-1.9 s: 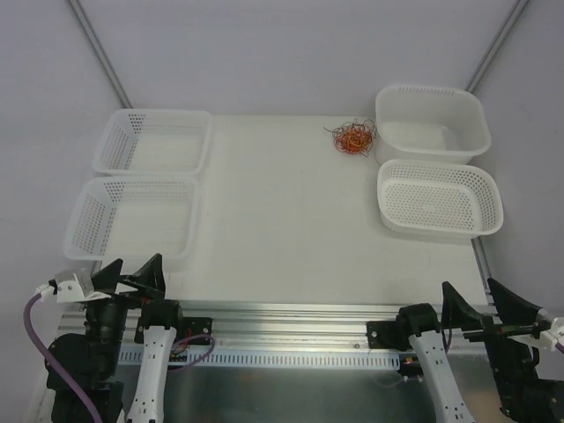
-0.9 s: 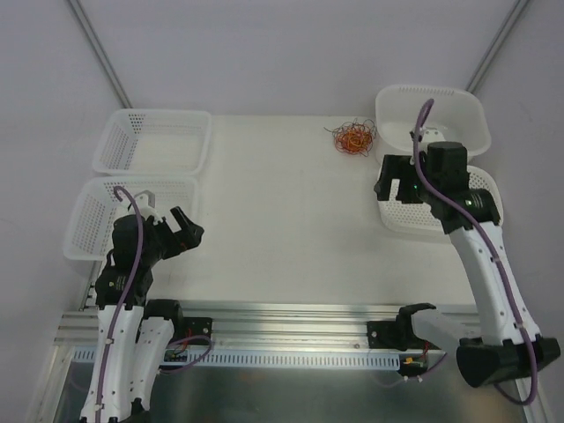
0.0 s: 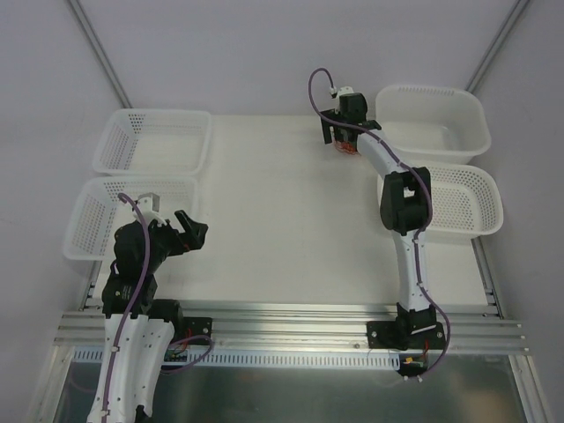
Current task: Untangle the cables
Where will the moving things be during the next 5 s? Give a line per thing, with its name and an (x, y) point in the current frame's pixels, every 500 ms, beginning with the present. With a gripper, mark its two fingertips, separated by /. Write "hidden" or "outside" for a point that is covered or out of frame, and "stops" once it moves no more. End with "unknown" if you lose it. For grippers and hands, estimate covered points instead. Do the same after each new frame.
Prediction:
tangle of orange, red and yellow cables: (353, 139) (352, 144) (332, 183) (311, 223) (299, 249) (299, 249) (299, 249) (297, 250) (310, 242) (337, 234) (352, 243)
thin dark cable: (352, 137) (349, 140) (327, 180) (304, 220) (290, 245) (290, 245) (290, 245) (289, 246) (294, 236) (271, 200) (268, 211)
robot's left gripper: (177, 229)/(205, 224) (178, 229)/(206, 225) (179, 229)/(207, 227) (199, 237)/(222, 236) (222, 241)/(244, 235) (263, 229)/(291, 225) (277, 230)/(289, 229) (282, 233)/(283, 233) (266, 210)/(267, 210) (183, 149)/(184, 149) (166, 122)/(167, 122)
robot's right gripper: (330, 136)/(354, 131) (346, 148)/(350, 148) (313, 204)/(313, 204) (308, 258)/(318, 251) (316, 251)/(343, 243) (319, 246)/(348, 244) (310, 245)/(337, 244) (299, 247)/(325, 248) (322, 245)/(322, 246) (368, 230)/(368, 231) (376, 241)/(377, 241)

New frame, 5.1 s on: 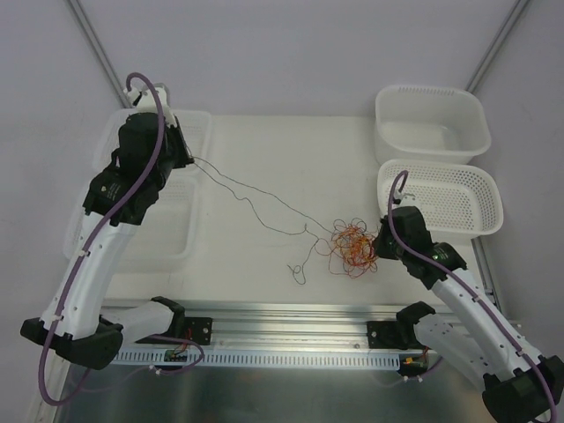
tangle of orange, red and yellow cables: (354, 248) (350, 256) (348, 255) (346, 255) (345, 255) (353, 254) (363, 254) (369, 265) (358, 262) (349, 254) (347, 252)
thin dark cable: (271, 219) (292, 257) (295, 258) (297, 259) (300, 260) (286, 236) (254, 220) (254, 223) (270, 239) (267, 258) (267, 259)
robot's left gripper: (183, 141)/(184, 141) (219, 212)/(237, 214) (280, 221)/(299, 239) (309, 243)/(318, 254) (316, 254)/(317, 255) (278, 218)/(278, 218) (190, 179)/(191, 179) (171, 161)/(172, 161) (235, 216)/(240, 217) (282, 225)/(300, 240) (306, 242)/(318, 260)
robot's right gripper: (376, 243)/(376, 243) (368, 247)/(368, 247) (360, 244)/(360, 244) (359, 244)/(359, 244) (359, 244)/(359, 244) (371, 247)/(371, 247) (385, 252)/(386, 252) (389, 254)/(390, 254) (372, 249)/(373, 249) (365, 243)/(366, 243) (362, 238)/(362, 238)

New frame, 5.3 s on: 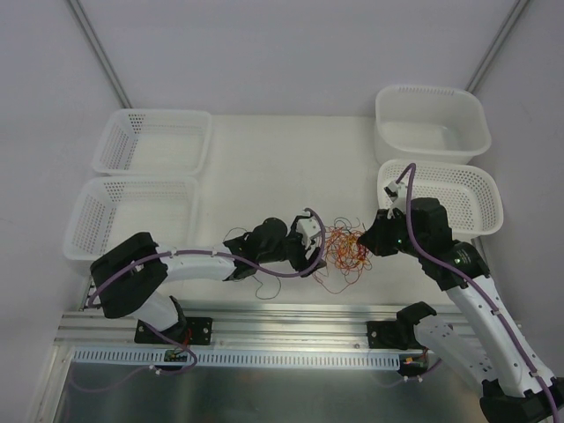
tangle of orange, red and yellow cables: (345, 250) (345, 249) (347, 250) (354, 259) (357, 266) (352, 264) stops
thin dark cable: (267, 259) (267, 259) (267, 254) (245, 231) (231, 217) (243, 234) (247, 262) (241, 287) (246, 283) (249, 279) (251, 279)
robot's left gripper: (316, 242)/(326, 262) (326, 255)/(328, 258) (304, 235)/(304, 235) (239, 177)/(239, 177) (185, 136)/(186, 136) (236, 167)/(237, 167) (241, 239)/(242, 239) (233, 263)/(240, 262) (216, 265)/(242, 252) (210, 287)/(232, 262) (217, 279)/(233, 253)
robot's right gripper: (361, 239)/(361, 239) (361, 238)/(361, 238) (373, 239)/(373, 239) (380, 251)/(380, 251) (384, 263)/(385, 263) (374, 256)/(374, 256) (367, 253)/(370, 253) (362, 250)/(372, 251) (352, 250)/(377, 251) (347, 255)/(373, 254) (333, 255)/(358, 249)

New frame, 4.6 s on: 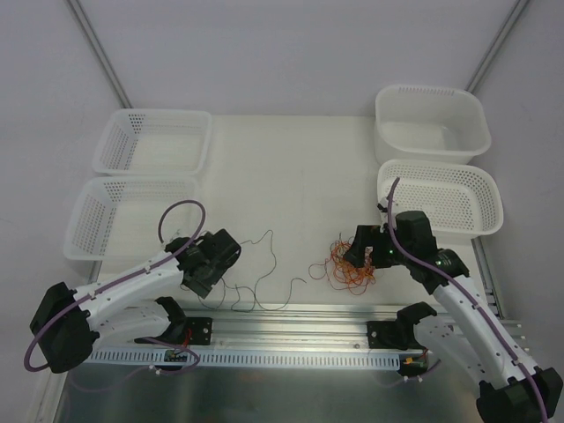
thin dark cable: (249, 279) (251, 278) (248, 278) (247, 275) (253, 271) (249, 267) (248, 232) (219, 233) (211, 238) stops
robot's left gripper: (210, 286)/(230, 261) (220, 272)/(234, 246) (227, 257)/(237, 234) (233, 248)/(238, 237) (238, 244)/(239, 244) (240, 236)/(241, 236) (230, 157)/(230, 157) (144, 154)/(145, 154) (122, 197)/(142, 183) (176, 199)/(207, 189) (244, 241)/(275, 245)
robot's right gripper: (344, 256)/(369, 255) (328, 259)/(352, 251) (324, 260)/(348, 251) (322, 261)/(345, 252) (322, 261)/(346, 251) (325, 262)/(348, 253) (329, 263)/(354, 253) (329, 263)/(354, 253) (330, 264)/(355, 255) (332, 264)/(356, 255) (337, 261)/(364, 252)

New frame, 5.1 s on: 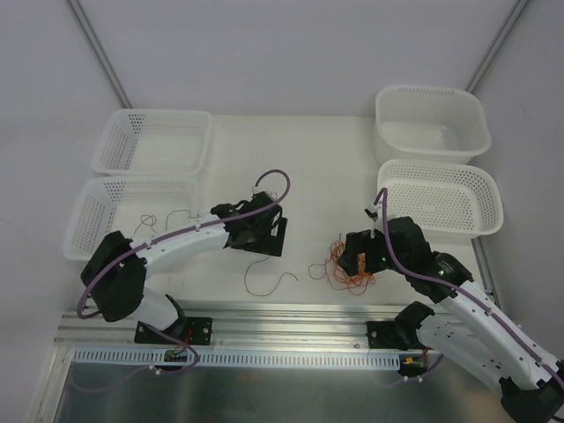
thin dark cable: (211, 239) (211, 239) (214, 240) (208, 225) (187, 210) (160, 209) (151, 211) (134, 210) (130, 216) (137, 228) (141, 230)
robot's left gripper: (250, 247)/(279, 252) (267, 250)/(280, 256) (275, 257)/(276, 257) (276, 224)/(277, 224) (183, 151)/(184, 151) (102, 159)/(103, 158) (51, 172)/(52, 171) (63, 144)/(64, 144) (96, 154)/(97, 153) (119, 192)/(120, 191) (122, 217)/(140, 202)
robot's right gripper: (339, 261)/(365, 253) (345, 262)/(373, 255) (345, 262)/(373, 255) (347, 260)/(376, 254) (349, 258)/(378, 252) (346, 256)/(375, 249) (340, 251)/(369, 244) stops

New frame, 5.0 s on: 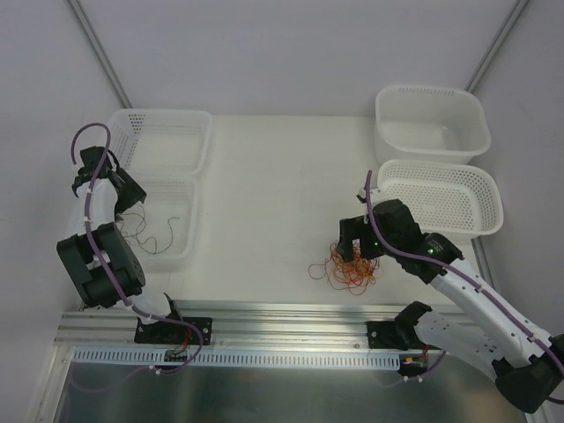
tangle of orange, red and yellow cables: (351, 265) (351, 265) (351, 265) (335, 262) (319, 254) (318, 251) (327, 239) (344, 214) (347, 225) (304, 261) (303, 264)
robot's left gripper: (122, 217)/(140, 202) (127, 197)/(155, 177) (238, 227)/(266, 228) (267, 249)/(296, 252) (276, 264)/(300, 263) (287, 261)/(299, 259) (280, 257)/(280, 257) (231, 215)/(232, 214) (225, 199)/(225, 199) (250, 237)/(251, 237) (245, 240)/(246, 240)
robot's right gripper: (338, 248)/(367, 240) (345, 242)/(375, 234) (361, 245)/(392, 248) (346, 261)/(361, 262) (332, 251)/(333, 251) (328, 248)/(329, 249) (342, 246)/(343, 246) (370, 232)/(371, 233) (371, 232)/(377, 234) (346, 230)/(374, 229) (299, 257)/(325, 250)

